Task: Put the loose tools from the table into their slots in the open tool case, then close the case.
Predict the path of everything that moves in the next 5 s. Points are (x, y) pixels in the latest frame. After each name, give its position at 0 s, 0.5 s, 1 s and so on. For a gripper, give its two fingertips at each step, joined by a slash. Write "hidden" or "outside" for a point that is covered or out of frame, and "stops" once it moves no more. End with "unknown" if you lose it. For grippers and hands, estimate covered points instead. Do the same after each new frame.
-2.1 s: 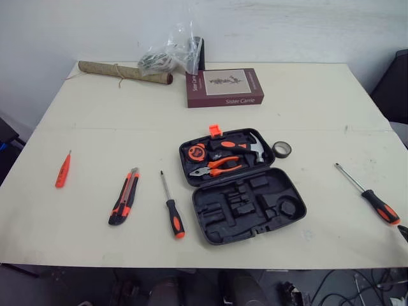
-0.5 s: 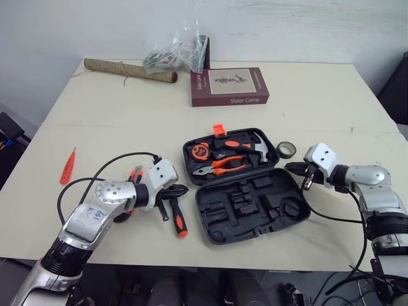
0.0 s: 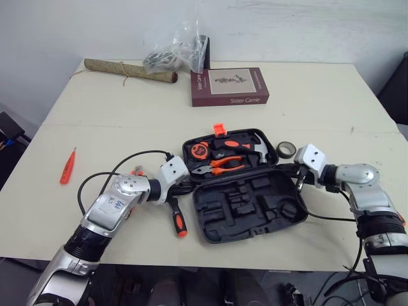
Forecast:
black plastic tool case: (242, 187) (241, 196) (241, 198) (240, 198) (240, 198) (240, 198) (240, 198) (242, 198) stops
left gripper: (196, 184)/(196, 187) (194, 187)/(194, 190) (192, 186)/(192, 189) (79, 177)/(92, 190) (17, 200)/(37, 213) (92, 184)/(120, 194) (132, 192)/(159, 201) (158, 205)/(184, 212) (158, 215)/(185, 220) (157, 220)/(184, 226) (161, 218)/(180, 222)
right gripper: (275, 168)/(275, 166) (277, 188)/(278, 185) (289, 192)/(290, 189) (374, 210)/(394, 192) (375, 206)/(393, 187) (306, 190)/(325, 162) (287, 199)/(302, 167) (284, 198)/(298, 166) (280, 194)/(294, 163) (279, 192)/(293, 161) (278, 191)/(292, 160)

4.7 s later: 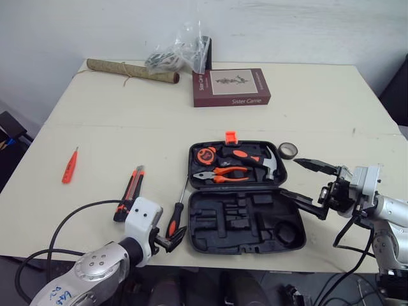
black and orange Phillips screwdriver: (178, 211) (173, 206) (150, 195) (195, 200) (210, 198) (226, 196) (231, 195) (230, 194) stops
left gripper: (159, 221)/(187, 226) (162, 216)/(175, 219) (138, 205)/(152, 209) (183, 194)/(185, 210) (197, 193)/(198, 207) (211, 192)/(212, 203) (220, 191)/(221, 199) (227, 190)/(228, 196) (235, 189)/(235, 192) (207, 175)/(211, 186) (179, 160)/(188, 180)
right gripper: (279, 191)/(293, 160) (278, 191)/(292, 160) (279, 191)/(293, 160) (302, 201)/(316, 170) (300, 208)/(314, 176) (298, 214)/(313, 182) (296, 215)/(312, 184) (295, 214)/(311, 182) (293, 212)/(309, 181) (321, 220)/(342, 190) (349, 228)/(375, 198)

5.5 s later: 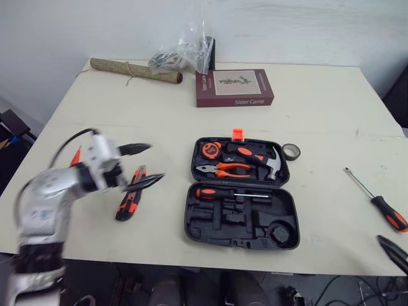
black and orange flathead screwdriver: (381, 203) (382, 205) (381, 203) (376, 199) (362, 186) (314, 181) (247, 201) (252, 202) (255, 204) stops
orange voltage tester pen: (73, 165) (75, 165) (73, 167) (69, 169) (64, 170) (65, 169) stops
left gripper: (152, 146)/(164, 174) (5, 210)/(38, 223) (106, 180)/(126, 205) (177, 165)/(186, 201) (189, 173)/(192, 214) (181, 181)/(182, 223) (175, 187)/(178, 227) (177, 189)/(182, 228) (178, 188)/(183, 227) (180, 184)/(186, 223) (183, 184)/(188, 223)
right gripper: (377, 236)/(407, 207) outside outside (384, 214)/(402, 206) (367, 203)/(383, 195) (323, 196)/(332, 186) (262, 208)/(265, 196) (267, 211)/(269, 197) (274, 216)/(274, 198) (263, 212)/(263, 200) (247, 205)/(249, 202)

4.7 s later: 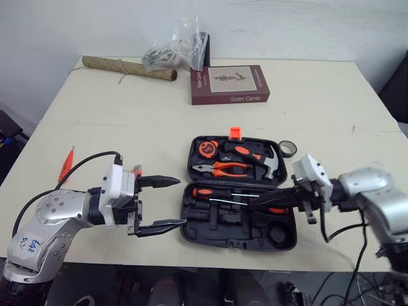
orange voltage tester pen: (66, 167) (66, 167) (66, 168) (66, 169) (64, 169) (63, 169) (66, 168) (69, 167) (99, 175) (168, 197) (213, 209)
left gripper: (181, 182)/(187, 221) (184, 185)/(188, 225) (149, 182)/(157, 218) (90, 182)/(105, 213) (0, 191)/(20, 208) (24, 176)/(36, 184) (67, 166)/(71, 170) (74, 170)/(78, 173) (94, 177)/(99, 181) (157, 194)/(158, 202) (198, 203)/(198, 213)
right gripper: (249, 205)/(251, 202) (246, 205)/(247, 201) (263, 198)/(269, 188) (297, 199)/(309, 181) (348, 209)/(365, 184) (308, 193)/(325, 163) (274, 188)/(288, 153) (271, 189)/(285, 154) (277, 197)/(290, 162) (291, 222)/(299, 185) (300, 239)/(306, 201)

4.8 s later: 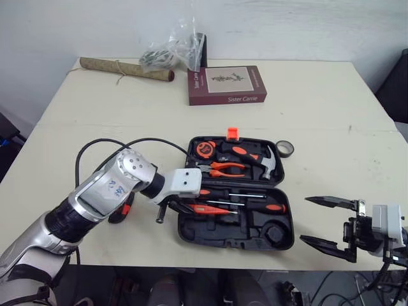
black and orange utility knife: (125, 196) (129, 194) (129, 194) (126, 196) hidden hidden (126, 196) (126, 196) (121, 200) stops
left gripper: (194, 204)/(194, 214) (203, 202)/(203, 211) (205, 201)/(204, 211) (206, 201)/(205, 219) (213, 201)/(212, 211) (218, 202)/(217, 205) (217, 206)/(217, 209) (219, 209)/(219, 212) (121, 181)/(138, 196) (30, 181)/(61, 196) (47, 191)/(81, 197)
right gripper: (300, 237)/(305, 198) (301, 243)/(307, 205) (293, 245)/(300, 208) (286, 239)/(293, 202) (284, 236)/(292, 199) (283, 232)/(291, 196) (283, 231)/(291, 195) (283, 229)/(292, 195) (354, 231)/(369, 201) (374, 221)/(395, 195) (321, 199)/(338, 171)

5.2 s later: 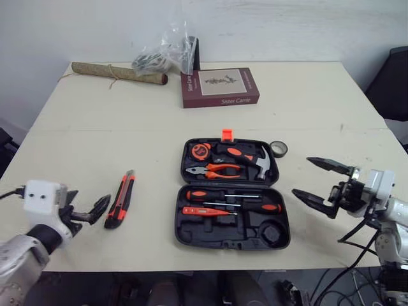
black and orange utility knife: (120, 201) (121, 201) (128, 198) (175, 212) (214, 224) (217, 228) (219, 232) stops
left gripper: (78, 191)/(110, 194) (111, 208)/(140, 211) (121, 205)/(138, 207) (166, 209)/(170, 222) (201, 214)/(195, 235) (201, 220)/(199, 237) (205, 224)/(205, 241) (217, 221)/(218, 242) (232, 224)/(231, 228) (229, 227)/(228, 231) (196, 201)/(199, 223)
right gripper: (292, 190)/(306, 158) (279, 208)/(286, 170) (278, 222)/(283, 182) (291, 231)/(296, 191) (303, 240)/(308, 201) (311, 252)/(317, 214) (316, 260)/(325, 223) (318, 262)/(327, 226) (314, 263)/(323, 226) (307, 256)/(317, 219) (338, 243)/(358, 214)

